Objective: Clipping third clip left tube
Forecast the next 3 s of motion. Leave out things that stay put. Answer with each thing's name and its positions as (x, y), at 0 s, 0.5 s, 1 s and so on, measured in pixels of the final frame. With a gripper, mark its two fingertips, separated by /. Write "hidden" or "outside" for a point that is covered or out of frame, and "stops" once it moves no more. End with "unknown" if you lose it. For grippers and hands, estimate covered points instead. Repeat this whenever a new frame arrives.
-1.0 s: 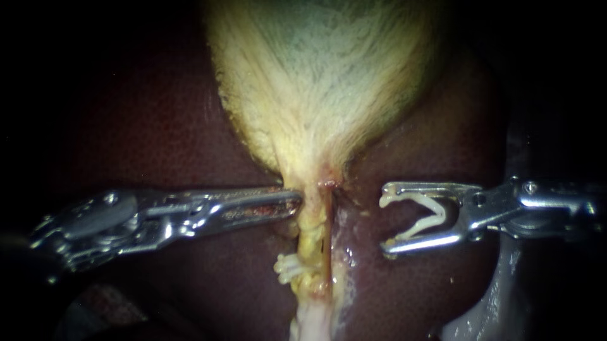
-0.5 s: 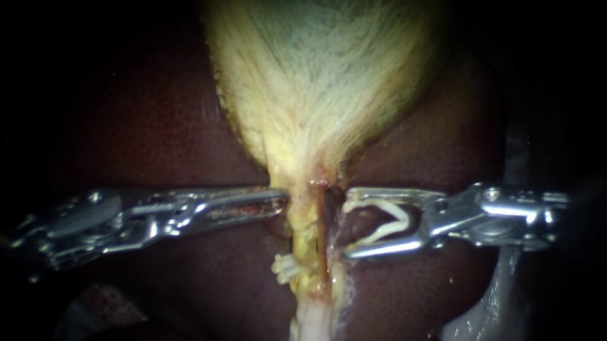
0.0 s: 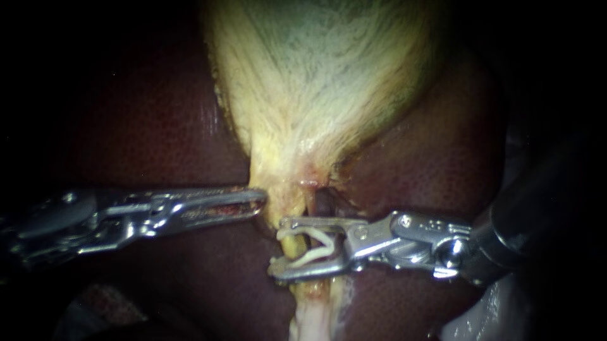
white surgical clip: (306, 246) (314, 238) (298, 249) (290, 263) (291, 247) (287, 238) (287, 225)
left gripper: (267, 194)/(263, 207) (261, 198)/(258, 210) (265, 202)/(261, 215) (273, 199)/(269, 212) (276, 198)/(272, 211) (280, 199)/(276, 212) (282, 200)/(278, 212)
right gripper: (282, 223)/(271, 274) (295, 215)/(284, 264) (281, 228)/(269, 277) (270, 237)/(262, 291) (267, 221)/(260, 272) (263, 215)/(256, 259) (263, 212)/(256, 238)

